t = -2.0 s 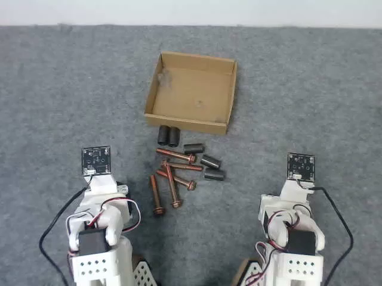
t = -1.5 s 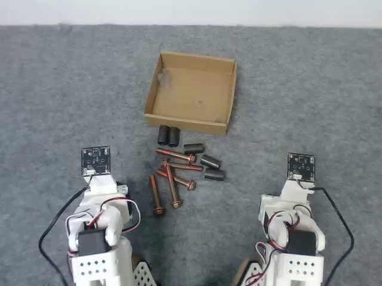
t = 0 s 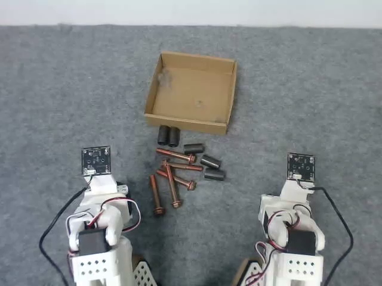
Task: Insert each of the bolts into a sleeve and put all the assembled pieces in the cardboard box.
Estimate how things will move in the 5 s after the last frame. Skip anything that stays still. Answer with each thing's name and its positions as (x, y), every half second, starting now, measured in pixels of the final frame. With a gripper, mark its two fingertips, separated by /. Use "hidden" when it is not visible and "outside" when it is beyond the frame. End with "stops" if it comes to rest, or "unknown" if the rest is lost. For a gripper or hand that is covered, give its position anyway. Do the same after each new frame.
left gripper: (113, 188)/(118, 188) (113, 188)/(118, 188) (113, 188)/(118, 188) (113, 188)/(118, 188) (113, 188)/(118, 188) (100, 160)/(104, 159) (106, 162)/(110, 161) (109, 166)/(113, 166) stops
right gripper: (273, 199)/(278, 200) (273, 199)/(278, 200) (273, 199)/(278, 200) (273, 199)/(278, 200) (273, 199)/(278, 200) (273, 180)/(278, 180) (268, 175)/(272, 175) (261, 139)/(265, 138) (248, 123)/(252, 123) (242, 127)/(246, 126) (226, 142)/(231, 138)

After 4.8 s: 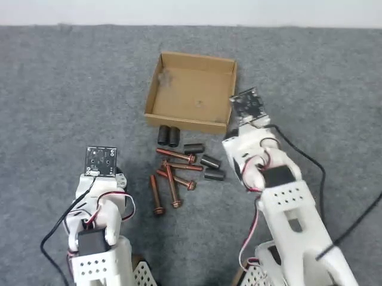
right gripper: (232, 135)/(236, 132) (217, 153)/(223, 147) (210, 162)/(218, 151) (208, 168)/(215, 154) (208, 169)/(215, 154) (208, 170)/(214, 156) (208, 169)/(214, 158) (209, 167)/(215, 157) (240, 147)/(251, 144) (271, 155)/(283, 155) (282, 168)/(294, 169)

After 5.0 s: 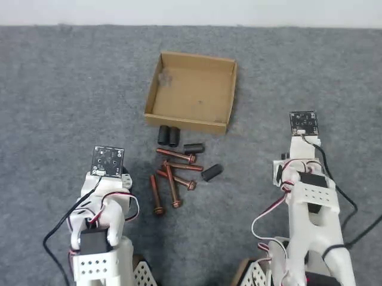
left gripper: (117, 169)/(121, 168) (102, 152)/(107, 152) (105, 143)/(108, 145) (133, 145)/(134, 152) (161, 148)/(160, 159) (178, 149)/(176, 164) (179, 150)/(176, 164) (179, 151)/(177, 161) (179, 152)/(180, 158) (172, 150)/(177, 154) (149, 147)/(155, 149)

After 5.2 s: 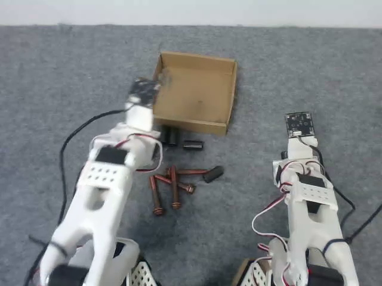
black sleeve: hidden hidden (246, 99) (243, 70) (236, 69) (232, 99) (233, 128) (228, 138) (223, 139) stops
copper bolt: hidden hidden (97, 147) (100, 146) (106, 144) (106, 144) (106, 144) (105, 138) (117, 125) (149, 114) (182, 102)
left gripper: (137, 146)/(144, 148) (114, 146)/(120, 146) (95, 145)/(101, 144) (98, 144)/(104, 143) (103, 140)/(110, 139) (103, 140)/(110, 139) (103, 140)/(110, 139) (102, 134)/(109, 133) (113, 120)/(120, 119) (145, 108)/(154, 108) (177, 97)/(187, 97)
right gripper: (281, 167)/(292, 167) (258, 133)/(270, 132) (240, 103)/(252, 100) (236, 73)/(249, 71) (228, 71)/(242, 70) (225, 102)/(238, 100) (226, 130)/(239, 128) (221, 139)/(234, 137) (216, 140)/(230, 138) stops

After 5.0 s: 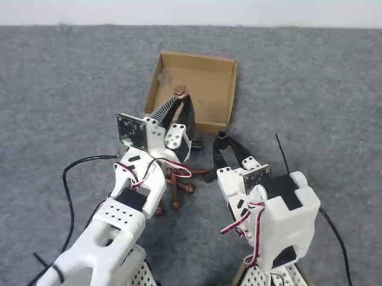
black sleeve: (222, 140) (210, 146) (199, 153) (194, 157) (189, 157) (186, 157) (187, 158) (188, 158) (190, 157) (192, 155) (194, 150)
copper bolt: (182, 102) (172, 106) (162, 109) (165, 116) (168, 122) (170, 125) (173, 126) (177, 129) (181, 131) (184, 132) (185, 133)
left gripper: (177, 97)/(187, 97) (167, 100)/(176, 100) (157, 104)/(166, 103) (161, 112)/(169, 112) (163, 119)/(172, 119) (164, 122)/(174, 122) (167, 123)/(177, 123) (171, 125)/(181, 125) (175, 127)/(185, 127) (178, 127)/(188, 128) (179, 128)/(189, 130)
right gripper: (215, 142)/(229, 139) (205, 149)/(217, 145) (194, 157)/(205, 151) (189, 161)/(201, 155) (184, 162)/(195, 155) (181, 162)/(192, 154) (182, 162)/(193, 155) (183, 162)/(194, 155) (186, 161)/(196, 154) (187, 158)/(198, 152) (189, 154)/(200, 147)

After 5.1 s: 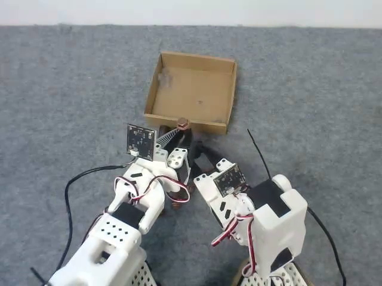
black sleeve: (195, 149) hidden hidden hidden hidden hidden hidden (200, 146) (206, 142) (211, 130) (204, 111)
copper bolt: (186, 133) (188, 136) (191, 139) (193, 141) (194, 141) (197, 143) (199, 144) (201, 145) (206, 142) (211, 129) (204, 111)
left gripper: (180, 129)/(190, 130) (182, 131)/(192, 132) (184, 132)/(195, 134) (185, 133)/(199, 136) (184, 133)/(202, 135) (179, 130)/(197, 133) (174, 128)/(191, 131) (159, 128)/(170, 130) (128, 137)/(132, 137) (119, 157)/(123, 157) (121, 161)/(125, 161)
right gripper: (189, 153)/(201, 146) (190, 151)/(201, 144) (191, 149)/(202, 143) (192, 148)/(203, 142) (192, 148)/(203, 142) (192, 149)/(204, 142) (193, 149)/(205, 142) (194, 148)/(206, 142) (200, 145)/(212, 138) (204, 132)/(217, 127) (198, 113)/(211, 108)

